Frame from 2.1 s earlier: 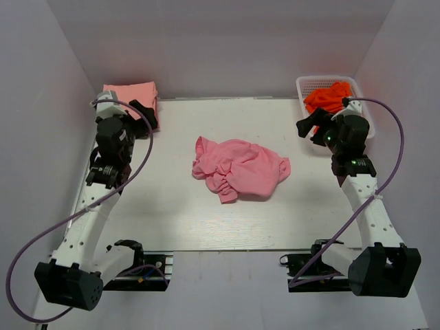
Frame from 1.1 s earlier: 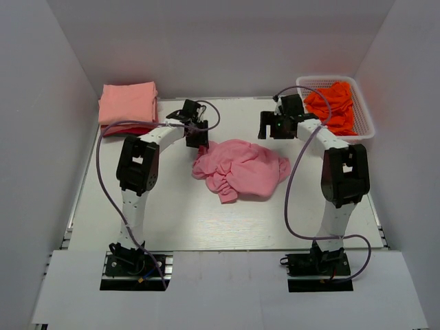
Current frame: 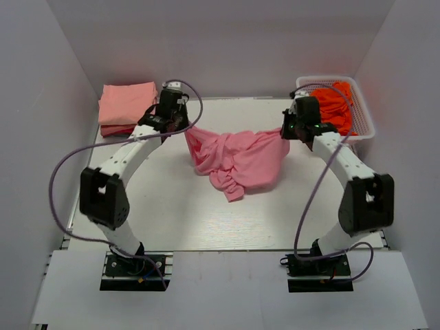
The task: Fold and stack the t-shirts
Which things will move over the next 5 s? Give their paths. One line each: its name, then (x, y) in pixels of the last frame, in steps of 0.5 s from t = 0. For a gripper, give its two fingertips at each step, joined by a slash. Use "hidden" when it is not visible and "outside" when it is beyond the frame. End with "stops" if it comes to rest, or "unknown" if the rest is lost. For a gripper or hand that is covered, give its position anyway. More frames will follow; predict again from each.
pink t-shirt: (239, 158) (233, 121) (231, 121) (235, 153) (247, 163) (245, 157) (243, 154) stops
robot's left gripper: (186, 124)/(186, 124) (141, 90)/(141, 90) (97, 85)/(97, 85) (94, 95)/(94, 95) (158, 134)/(158, 134) (158, 125)/(173, 117) (171, 130)/(192, 126) (233, 164)/(243, 170) (228, 165)/(234, 168) (232, 154)/(234, 155) (216, 156)/(221, 156)
robot's right gripper: (282, 132)/(282, 132) (314, 98)/(314, 98) (337, 85)/(337, 85) (337, 95)/(337, 95) (281, 113)/(281, 113) (259, 97)/(274, 96) (262, 113)/(281, 112) (283, 155)/(303, 161) (287, 156)/(307, 163) (285, 159)/(305, 165) (285, 160)/(305, 166)

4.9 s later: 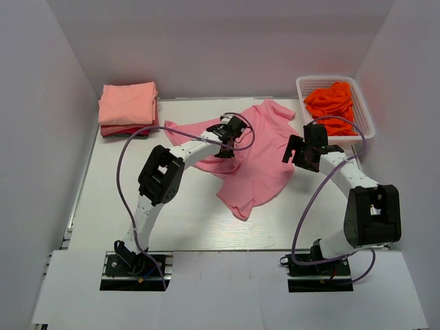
pink t-shirt: (243, 153) (243, 153) (243, 153) (243, 153) (243, 153) (248, 155) (241, 154) (239, 140) (233, 88) (238, 121) (243, 166)
robot's left gripper: (220, 155)/(223, 155) (225, 155)/(239, 155) (231, 157)/(241, 157) (234, 161)/(239, 161) (229, 158)/(229, 158) (192, 130)/(192, 130) (169, 91)/(169, 91) (181, 76)/(181, 76) (130, 22)/(130, 22) (96, 50)/(96, 50) (152, 114)/(152, 114)
robot's right gripper: (285, 160)/(305, 166) (285, 161)/(304, 166) (285, 162)/(304, 168) (285, 162)/(305, 168) (280, 170)/(294, 174) (298, 171)/(298, 171) (310, 170)/(310, 170) (310, 155)/(310, 155) (344, 116)/(344, 116) (395, 100)/(395, 100) (336, 131)/(336, 131)

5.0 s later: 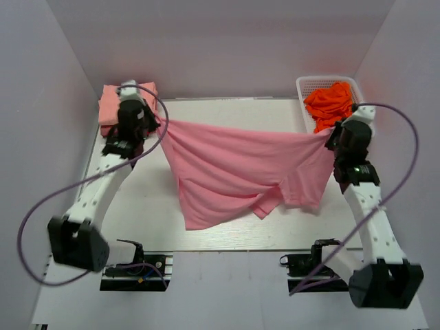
pink t-shirt: (243, 168) (238, 156) (237, 157) (237, 157) (237, 157) (237, 157) (239, 155) (246, 148) (260, 126) (256, 126) (249, 146)
robot's left gripper: (152, 114)/(152, 114) (173, 105)/(175, 105) (163, 105)/(182, 99) (175, 184)/(194, 178) (186, 204)/(196, 201) (194, 202)/(194, 202) (188, 197)/(188, 197) (182, 149)/(182, 149) (153, 82)/(153, 82) (82, 65)/(82, 65) (48, 96)/(48, 96)
robot's right gripper: (336, 131)/(336, 131) (312, 123)/(312, 123) (298, 115)/(318, 118) (299, 154)/(318, 163) (302, 169)/(320, 179) (308, 175)/(326, 186) (311, 183)/(311, 183) (317, 154)/(317, 154) (374, 73)/(374, 73) outside outside

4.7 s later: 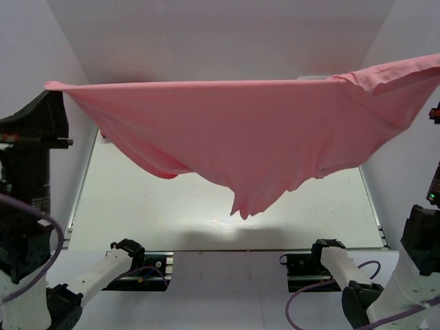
pink t-shirt: (251, 130) (248, 155) (249, 166) (253, 137) (243, 110) (246, 143) (246, 192) (240, 202) (233, 182) (236, 166) (238, 152)
robot's left gripper: (56, 79)/(56, 79) (53, 105)/(53, 105) (137, 93)/(137, 93) (147, 89)/(147, 89) (118, 64)/(118, 64) (62, 86)/(62, 86) (90, 101)/(90, 101) (158, 132)/(158, 132) (165, 113)/(165, 113) (155, 113)/(173, 106) (156, 166)/(172, 156)
robot's right gripper: outside outside (376, 92)/(376, 92) (346, 81)/(346, 81) (382, 47)/(382, 47) outside (416, 92)/(416, 92) (312, 129)/(312, 129) (296, 102)/(296, 102) (272, 91)/(291, 89) (251, 146)/(269, 144)

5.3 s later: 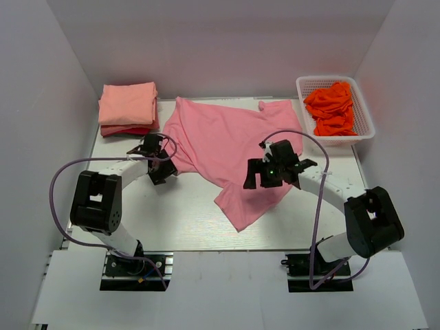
pink t-shirt: (238, 152) (238, 152) (238, 152) (239, 154) (240, 158) (241, 165) (229, 185) stops
robot's left gripper: (165, 181)/(176, 174) (171, 171)/(180, 165) (175, 170)/(175, 170) (167, 163)/(167, 163) (161, 148)/(161, 148) (173, 162)/(173, 162) (157, 242)/(178, 231) (157, 177)/(178, 168) (152, 160)/(171, 154) (132, 170)/(148, 160) (145, 163)/(147, 162)
robot's right gripper: (244, 186)/(261, 185) (241, 196)/(259, 195) (244, 199)/(263, 197) (257, 198)/(257, 198) (275, 199)/(275, 199) (284, 205)/(284, 205) (289, 213)/(293, 214) (266, 174)/(287, 173) (263, 145)/(283, 143) (250, 112)/(269, 109) (241, 113)/(258, 111)

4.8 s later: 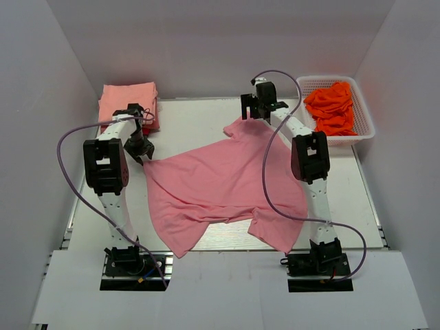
pink t-shirt: (229, 187) (229, 186) (229, 168) (231, 128) (232, 88) (236, 64) (243, 49) (240, 65) (242, 114) (238, 141) (236, 159)
robot's left gripper: (142, 165)/(149, 159) (147, 166)/(147, 166) (145, 125)/(145, 125) (131, 74)/(131, 74) (112, 31)/(112, 31) (123, 18)/(123, 18) (129, 9)/(129, 9) (140, 43)/(140, 43) (151, 97)/(151, 97) (154, 149)/(154, 149) (145, 206)/(155, 187)
robot's right gripper: (244, 114)/(261, 112) (248, 113)/(249, 113) (264, 77)/(264, 77) (324, 8)/(324, 8) outside outside outside (338, 1)/(338, 1) (321, 71)/(321, 71) (314, 141)/(314, 141) (306, 195)/(316, 207)

